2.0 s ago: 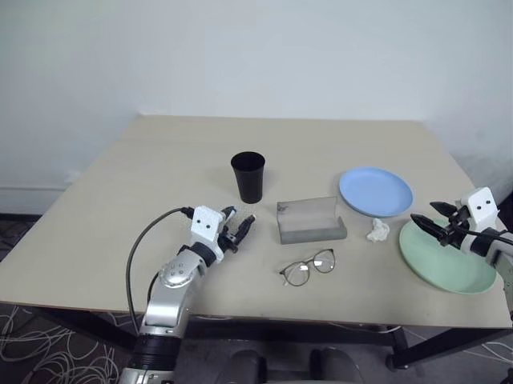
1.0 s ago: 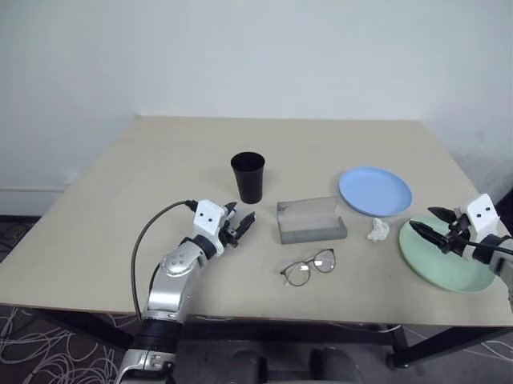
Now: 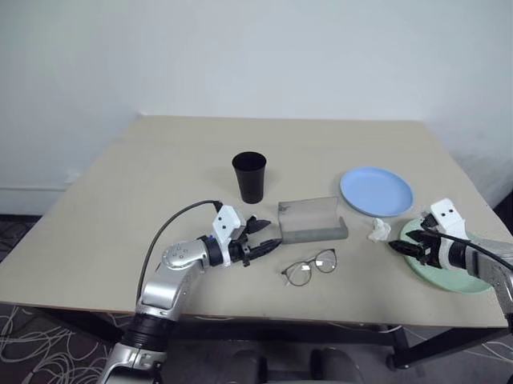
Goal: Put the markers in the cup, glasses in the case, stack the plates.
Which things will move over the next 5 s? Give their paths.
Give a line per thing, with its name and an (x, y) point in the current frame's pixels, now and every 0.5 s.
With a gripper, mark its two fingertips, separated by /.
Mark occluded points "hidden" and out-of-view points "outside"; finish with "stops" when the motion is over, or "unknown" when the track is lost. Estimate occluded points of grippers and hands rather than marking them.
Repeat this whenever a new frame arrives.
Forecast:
green plate: (447, 256) (447, 256) (440, 233) (460, 214) (403, 166) (384, 175) (374, 188) stops
left gripper: (271, 222)/(282, 240) (276, 222)/(288, 239) (281, 219)/(293, 238) (282, 217)/(295, 234) (275, 206)/(289, 222) (276, 204)/(291, 220) (277, 203)/(292, 219) stops
right gripper: (389, 243)/(406, 234) (387, 246)/(403, 234) (407, 238)/(413, 229) (429, 219)/(432, 213) (385, 191)/(388, 186) (367, 198)/(371, 192) (358, 208)/(362, 200) (360, 208)/(364, 195) (368, 225)/(371, 211) (372, 233)/(375, 221) (375, 229)/(376, 223)

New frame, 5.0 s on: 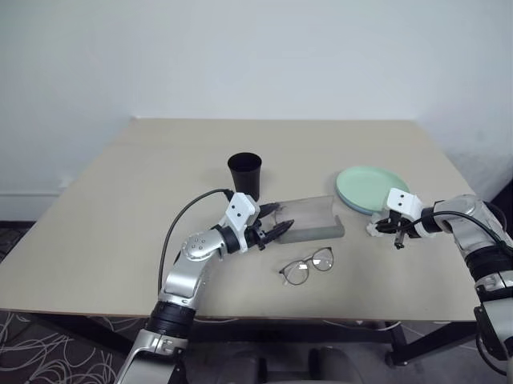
crumpled white tissue: (377, 225) (375, 193) (374, 198) stops
eyeglasses: (308, 267) (308, 267) (308, 267) (308, 267) (308, 267) (308, 267) (308, 267) (308, 267) (308, 267) (310, 261) (315, 226)
left gripper: (281, 205)/(294, 221) (283, 205)/(296, 221) (284, 205)/(298, 222) (286, 207)/(299, 225) (294, 213)/(302, 232) (300, 225)/(302, 245) (307, 241)/(307, 259) (307, 249)/(308, 264) (306, 257)/(307, 266) (310, 254)/(311, 258) (315, 218)/(315, 223)
right gripper: (375, 228)/(376, 223) (374, 198)/(376, 192) (371, 198)/(379, 188) (365, 195)/(383, 175) (357, 206)/(371, 182) (353, 229)/(362, 204) (354, 239)/(363, 214) (356, 241)/(365, 216) stops

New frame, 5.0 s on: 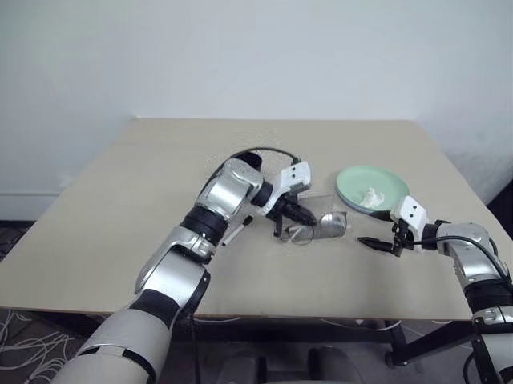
eyeglasses: (316, 228) (310, 205) (311, 213) (310, 222) (308, 227) (308, 228) (308, 229) (308, 229) (308, 229) hidden hidden
gray glasses case: (309, 221) (309, 221) (309, 221) (309, 221) (309, 221) (310, 222) (310, 223) (310, 223) (310, 226) (312, 235) (312, 235)
left gripper: (315, 219)/(316, 224) (310, 199)/(310, 203) (311, 207)/(311, 211) (311, 218)/(310, 223) (310, 223)/(310, 228) (313, 208)/(315, 222) (307, 190)/(312, 207) (291, 182)/(302, 202) (285, 185)/(297, 205) (292, 216)/(297, 223) (278, 203)/(282, 207)

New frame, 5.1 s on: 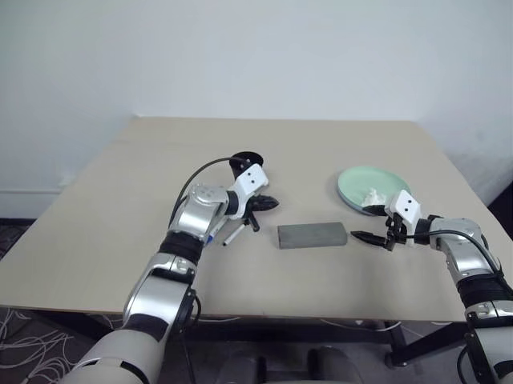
black-capped marker: (238, 230) (238, 230) (238, 230) (238, 230) (238, 230) (240, 230) (242, 230) (242, 230) (242, 230) (242, 230) (250, 221)
left gripper: (275, 200)/(279, 203) (264, 203)/(272, 217) (249, 202)/(261, 210) (248, 212)/(260, 222) (245, 218)/(257, 226) (246, 220)/(254, 226) (247, 222)/(252, 226) (245, 218)/(252, 224) (243, 215)/(253, 222) (244, 222)/(254, 229) (253, 217)/(257, 221)
right gripper: (350, 233)/(362, 209) (349, 232)/(359, 207) (347, 232)/(358, 208) (346, 232)/(357, 208) (345, 232)/(355, 209) (342, 233)/(352, 209) (339, 234)/(348, 210) (339, 231)/(348, 207) (339, 229)/(348, 205) stops

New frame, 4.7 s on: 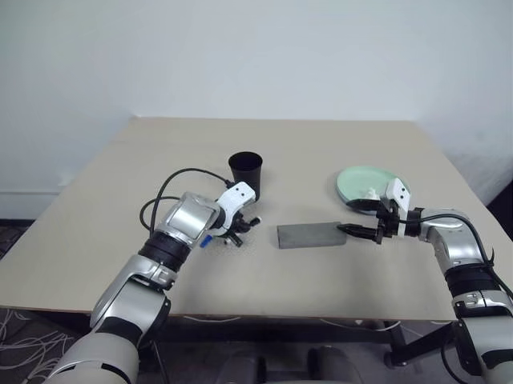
black-capped marker: (242, 230) (255, 216) (269, 157) (255, 128) hidden hidden hidden hidden hidden hidden hidden
left gripper: (244, 225)/(249, 229) (259, 211)/(262, 215) (274, 151)/(278, 155) (257, 121)/(261, 124) (246, 118)/(259, 122) (235, 115)/(256, 120) (204, 103)/(224, 109) (204, 155)/(219, 161) (207, 201)/(221, 208) (210, 219)/(222, 225) (213, 220)/(218, 224)

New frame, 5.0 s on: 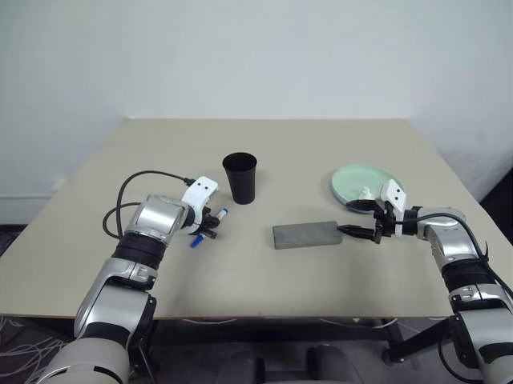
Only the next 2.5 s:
blue-capped marker: (209, 228) (256, 214) (267, 119) (246, 125) hidden hidden
left gripper: (213, 220)/(218, 224) (261, 206)/(267, 212) (269, 112)/(273, 115) (247, 117)/(252, 119) (237, 121)/(254, 126) (242, 116)/(264, 126)

